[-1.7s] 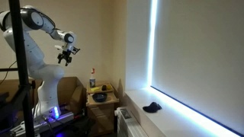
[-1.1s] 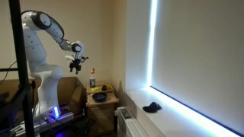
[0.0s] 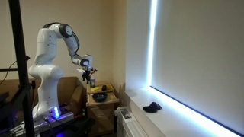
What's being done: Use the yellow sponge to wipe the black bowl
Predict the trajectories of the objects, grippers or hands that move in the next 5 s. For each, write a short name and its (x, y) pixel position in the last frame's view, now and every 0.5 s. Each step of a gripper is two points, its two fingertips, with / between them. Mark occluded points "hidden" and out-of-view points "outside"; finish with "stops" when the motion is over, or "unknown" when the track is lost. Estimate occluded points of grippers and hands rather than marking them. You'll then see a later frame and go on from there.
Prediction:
gripper: (88, 84)/(84, 81) (93, 86)/(89, 83) (94, 86)/(90, 83) (98, 88)/(94, 85) (98, 87)/(94, 85) (97, 88)/(93, 86) (97, 89)/(93, 87) (97, 89)/(93, 87) (97, 90)/(93, 87) (96, 89)/(94, 88) (96, 89)/(95, 88)

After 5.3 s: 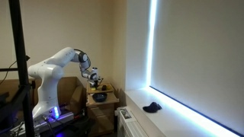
yellow sponge: (95, 89) (96, 88) (93, 85) (92, 86) (92, 87) (92, 88) (95, 92) (98, 95) (99, 96) (101, 97) (102, 97)
gripper: (96, 89)/(96, 88) (97, 88)/(97, 87) (94, 86)/(93, 85) (94, 88)/(94, 88) (94, 88)/(94, 87) (94, 88)/(94, 88) (97, 93)/(97, 92) (98, 95)/(98, 94) (99, 98)/(99, 97) (102, 99)/(102, 98) (101, 98)/(101, 97)

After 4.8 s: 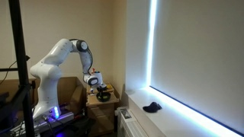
yellow sponge: (102, 97) (102, 96) (101, 95) (102, 95) (102, 95) (102, 94) (101, 92) (101, 96) (104, 96) (108, 95) (107, 96)
gripper: (102, 99)/(103, 98) (99, 95)/(99, 94) (99, 96)/(99, 96) (102, 97)/(102, 96) (105, 95)/(105, 95) (101, 94)/(101, 94) (101, 92)/(101, 91) (100, 98)/(100, 97) (102, 98)/(102, 98) (108, 97)/(108, 96) (107, 97)/(107, 96)

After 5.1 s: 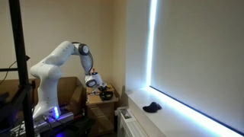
yellow sponge: (106, 96) (104, 95) (100, 95) (101, 95) (102, 96) (103, 97) (102, 96) (102, 96) (104, 96) (108, 95) (108, 95)
black bowl: (106, 96) (105, 96) (101, 96) (102, 96) (103, 96) (103, 97) (103, 97) (103, 97) (104, 96) (106, 96) (106, 96)
gripper: (106, 97)/(106, 96) (103, 97)/(103, 97) (99, 96)/(99, 96) (99, 97)/(100, 97) (101, 99)/(102, 98) (104, 99)/(105, 98) (102, 98)/(102, 97) (102, 96)/(102, 96) (103, 97)/(104, 97) (107, 96)/(107, 95) (106, 97)/(106, 96)

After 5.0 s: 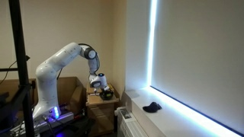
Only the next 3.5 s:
gripper: (106, 97)/(106, 96) (104, 98)/(104, 97) (104, 99)/(104, 98) (104, 98)/(104, 98) (105, 97)/(105, 97) (106, 97)/(106, 96) (104, 97)/(106, 93) (101, 94)/(103, 90)

